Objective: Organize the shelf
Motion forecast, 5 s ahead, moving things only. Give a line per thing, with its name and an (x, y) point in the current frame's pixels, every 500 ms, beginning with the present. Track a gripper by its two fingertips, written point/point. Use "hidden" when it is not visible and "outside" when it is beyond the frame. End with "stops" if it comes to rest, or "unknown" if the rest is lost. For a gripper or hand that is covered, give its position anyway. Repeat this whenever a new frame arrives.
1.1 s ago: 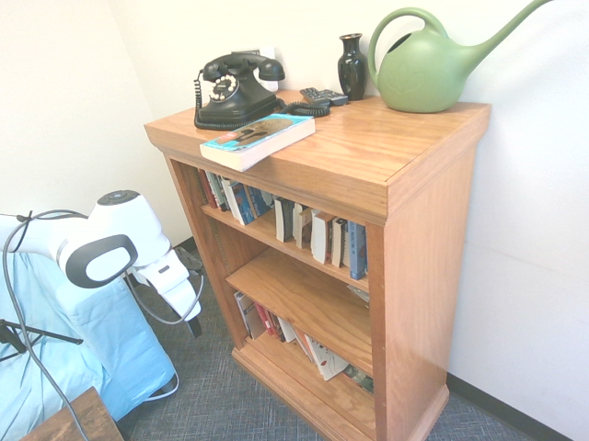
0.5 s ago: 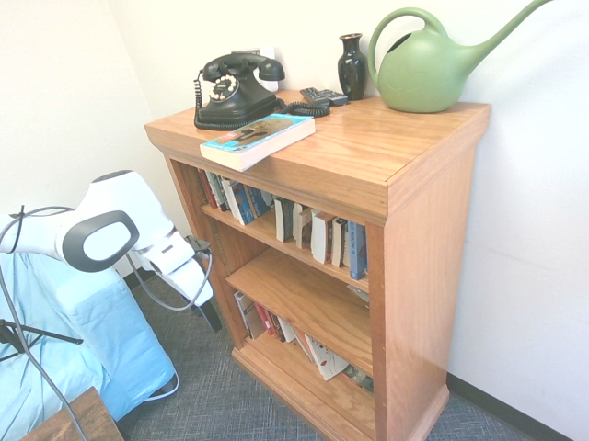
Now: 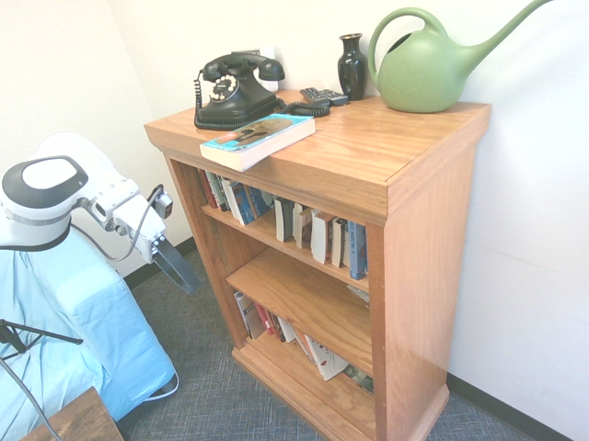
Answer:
blue paperback book with gold helmet cover: (259, 141) (259, 141) (259, 141) (259, 141) (259, 141) (259, 141) (259, 141) (261, 139) (263, 137) (258, 132) (225, 125)
gripper: (190, 276)/(189, 285) (176, 210)/(188, 239) (187, 170)/(203, 205) (200, 153)/(216, 187) (210, 135)/(226, 170) (218, 130)/(229, 167) (224, 129)/(235, 167) (231, 138)/(237, 165) (236, 148)/(239, 161) (234, 149)/(236, 156) (197, 154)/(199, 159)

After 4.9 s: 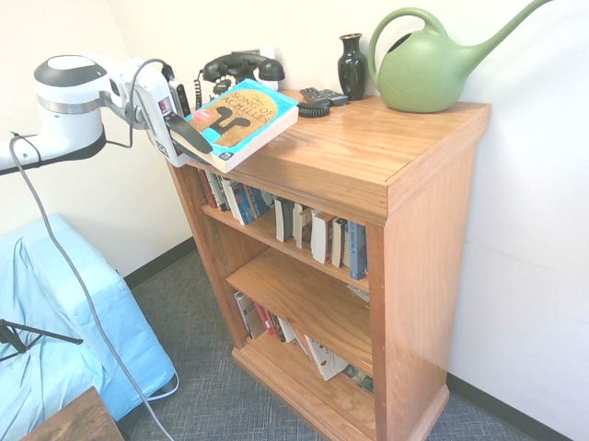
blue paperback book with gold helmet cover: (237, 125) (183, 133) (157, 169) (170, 192) (185, 203) (201, 213) (219, 223) (231, 226) (235, 217) (242, 212) (246, 210)
gripper: (208, 152)/(210, 158) (156, 180)/(157, 183) (139, 221)/(138, 222) (156, 241)/(153, 241) (177, 255)/(173, 255) (193, 255)/(189, 254) (215, 262)/(211, 261) (218, 250)/(213, 250) (217, 235)/(213, 234) (227, 228)/(223, 228) (237, 221)/(233, 221)

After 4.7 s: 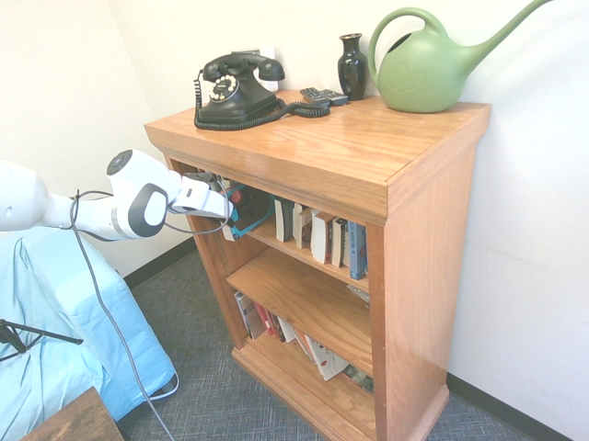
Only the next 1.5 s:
gripper: (230, 224)/(226, 223) (238, 221)/(234, 221) (239, 220)/(234, 220) (237, 237)/(222, 235)

